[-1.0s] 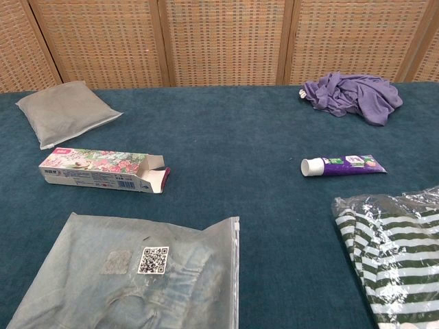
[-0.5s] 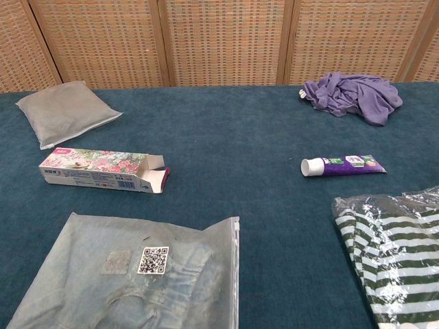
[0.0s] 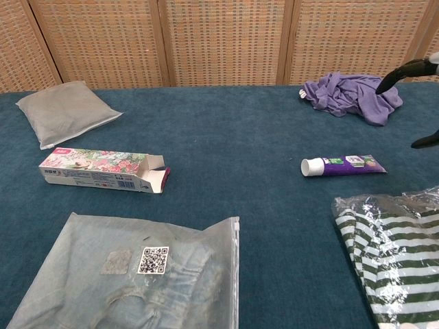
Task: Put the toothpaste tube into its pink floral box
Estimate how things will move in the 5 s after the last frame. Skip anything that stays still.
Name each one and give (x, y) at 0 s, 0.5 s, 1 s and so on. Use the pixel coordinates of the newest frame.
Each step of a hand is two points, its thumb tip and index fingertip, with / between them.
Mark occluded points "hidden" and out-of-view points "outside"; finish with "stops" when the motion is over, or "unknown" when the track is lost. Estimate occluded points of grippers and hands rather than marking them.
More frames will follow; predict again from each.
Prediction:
purple toothpaste tube: (342, 166) (342, 166) (342, 166) (343, 166) (349, 163) (366, 147) (387, 128) (391, 121) (395, 109) (398, 48) (381, 10)
pink floral toothpaste box: (102, 170) (102, 170) (102, 170) (102, 170) (102, 170) (102, 170) (102, 170) (102, 170) (99, 168) (148, 128) (220, 103)
left robot hand: outside outside outside outside outside outside (45, 168)/(85, 108) (82, 185)/(116, 144) (96, 185)/(119, 149) (148, 146)/(156, 106) (219, 120)/(219, 77)
right robot hand: (412, 146)/(377, 93) (357, 160)/(336, 131) (347, 172)/(328, 146) (348, 175)/(334, 155) (349, 170)/(341, 151) (363, 154)/(356, 133) (385, 136)/(377, 113) (389, 129)/(381, 106) (393, 119)/(385, 94) (401, 59)/(391, 34) (390, 20)/(381, 0)

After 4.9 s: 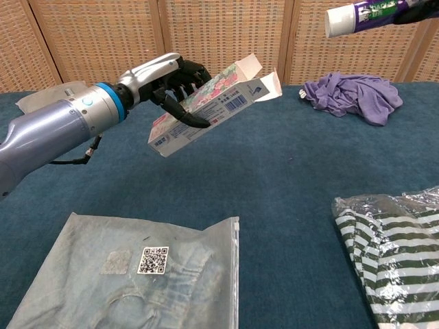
purple toothpaste tube: (387, 11) (358, 8) (349, 3) (348, 1) (353, 1) (339, 1) (365, 13) (338, 8) hidden hidden hidden
pink floral toothpaste box: (210, 108) (259, 84) (273, 71) (277, 69) (276, 70) (278, 69) (276, 59) (274, 52) (272, 45) (275, 30) (268, 37)
left robot hand: (209, 125)/(210, 82) (257, 103)/(255, 58) (269, 92)/(265, 45) (273, 89)/(269, 43) (272, 90)/(268, 45) (274, 90)/(270, 45) (273, 77)/(265, 36) (274, 66)/(261, 32) (281, 49)/(261, 27) (290, 27)/(268, 21) (281, 36)/(260, 23)
right robot hand: (394, 21)/(386, 0) (370, 16)/(361, 0) outside outside outside outside outside outside outside outside outside

